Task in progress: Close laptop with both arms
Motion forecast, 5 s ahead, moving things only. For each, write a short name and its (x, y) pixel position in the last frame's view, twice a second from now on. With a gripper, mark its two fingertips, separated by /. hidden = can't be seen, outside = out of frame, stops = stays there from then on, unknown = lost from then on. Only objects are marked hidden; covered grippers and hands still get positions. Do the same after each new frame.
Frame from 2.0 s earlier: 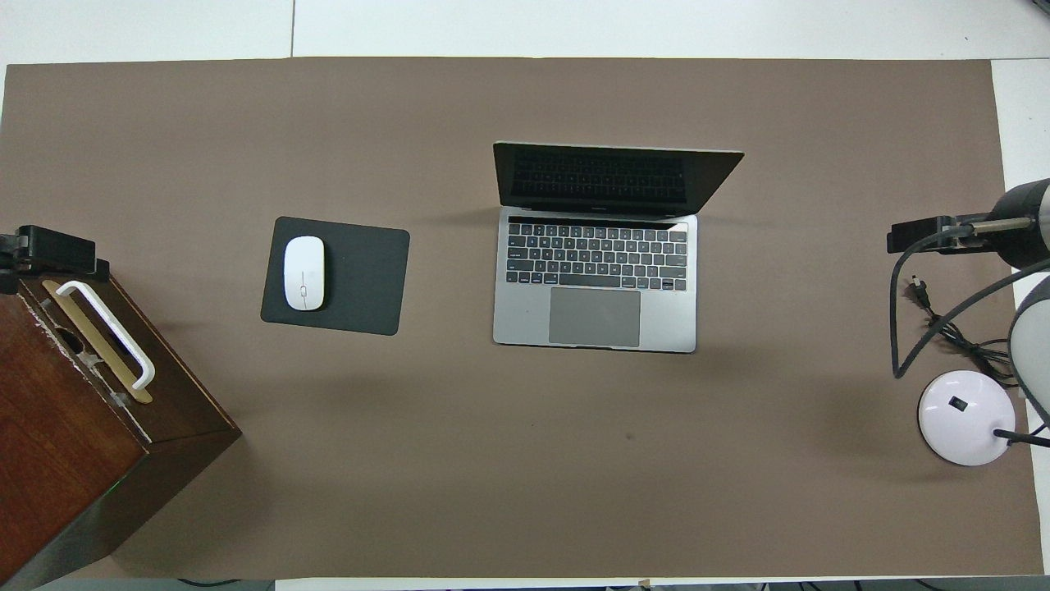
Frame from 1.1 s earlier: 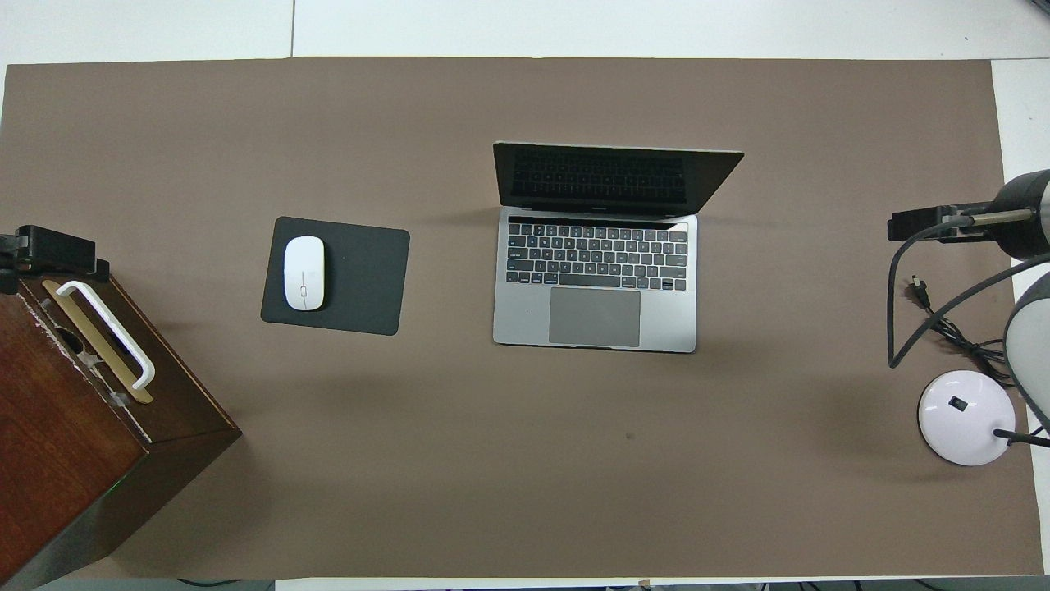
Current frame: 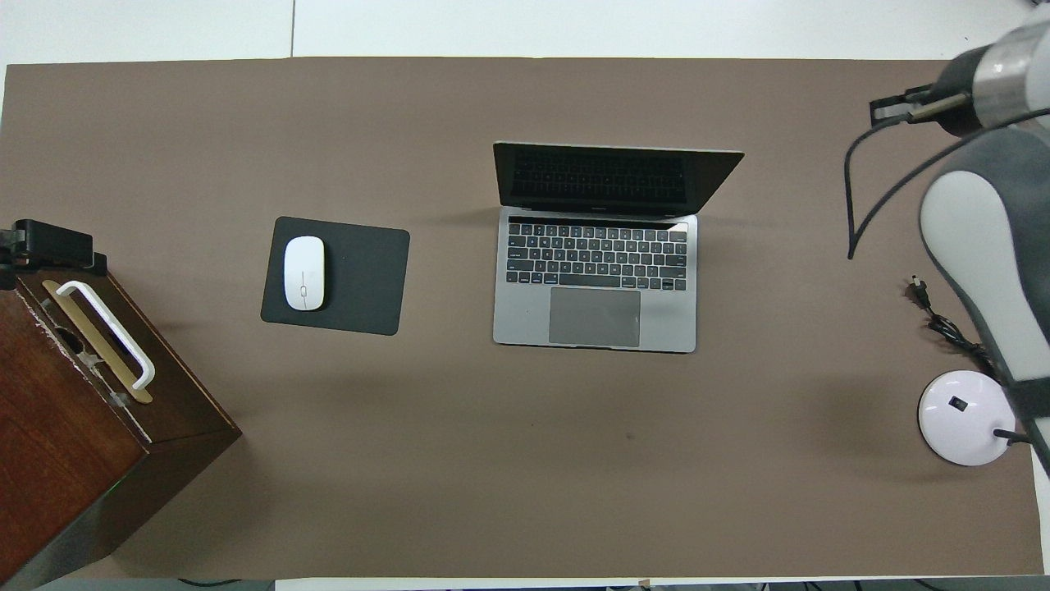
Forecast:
robot's left gripper: (94, 265)/(8, 280) (86, 269)/(32, 278) (62, 260)/(61, 260) (95, 224)/(94, 224) (180, 225)/(179, 225) (299, 233)/(298, 233) (389, 257)/(389, 257) (440, 264)/(439, 264) (488, 286)/(488, 286) (504, 290)/(503, 290) (514, 308)/(513, 308)
robot's right gripper: (873, 108)/(873, 108) (708, 94)/(708, 94) (674, 115)/(673, 115) (671, 112)/(670, 112) (643, 117)/(642, 117) (639, 118)/(638, 118) (639, 117)/(638, 118) (638, 118)/(637, 118) (633, 127)/(632, 127) (632, 131)/(631, 131) (631, 136)/(630, 136)

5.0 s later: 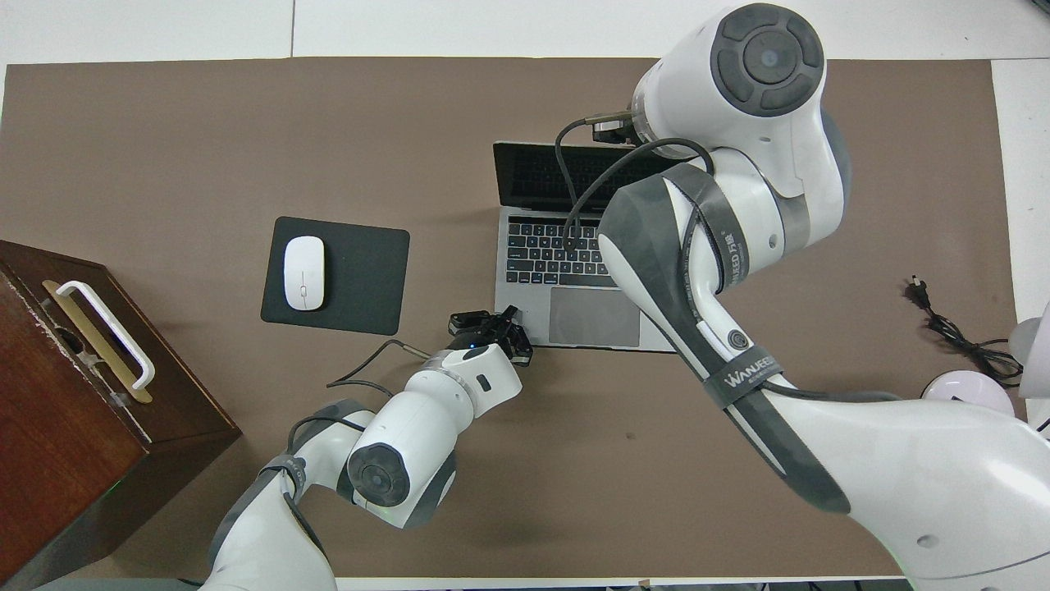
silver laptop: (602, 246) (600, 267) (599, 277) stops
robot's right gripper: (631, 136)/(630, 136) (621, 177)/(621, 177) (615, 229)/(615, 229) (617, 256)/(617, 256) (618, 265)/(618, 265) stops

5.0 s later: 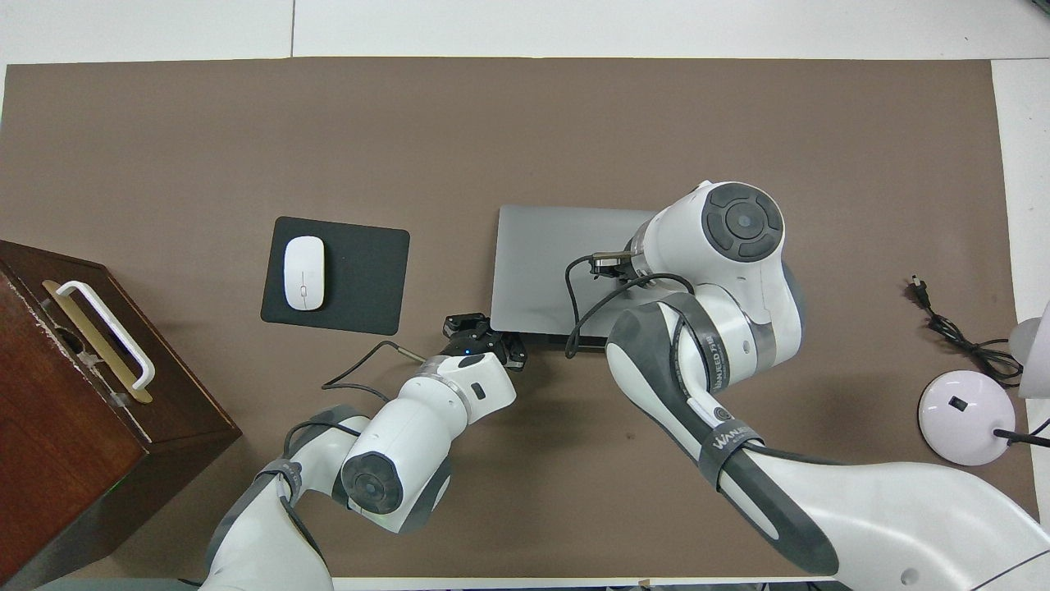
robot's left gripper: (508, 311)/(508, 310) (508, 311)/(508, 310) (508, 311)/(508, 310) (496, 315)/(495, 315) (473, 327)/(472, 327) (439, 334)/(438, 333) (359, 299)/(359, 299) (237, 262)/(192, 267) (148, 252)/(64, 261) (121, 252)/(30, 262) (121, 265)/(32, 276)
robot's right gripper: (621, 272)/(621, 272) (625, 269)/(625, 269) (693, 222)/(693, 222) (833, 201)/(796, 204) (967, 217)/(883, 225) (1014, 248)/(931, 250) (998, 256)/(915, 259) (1001, 256)/(918, 258) (1011, 256)/(927, 258) (1019, 257)/(935, 257) (1023, 251)/(943, 246)

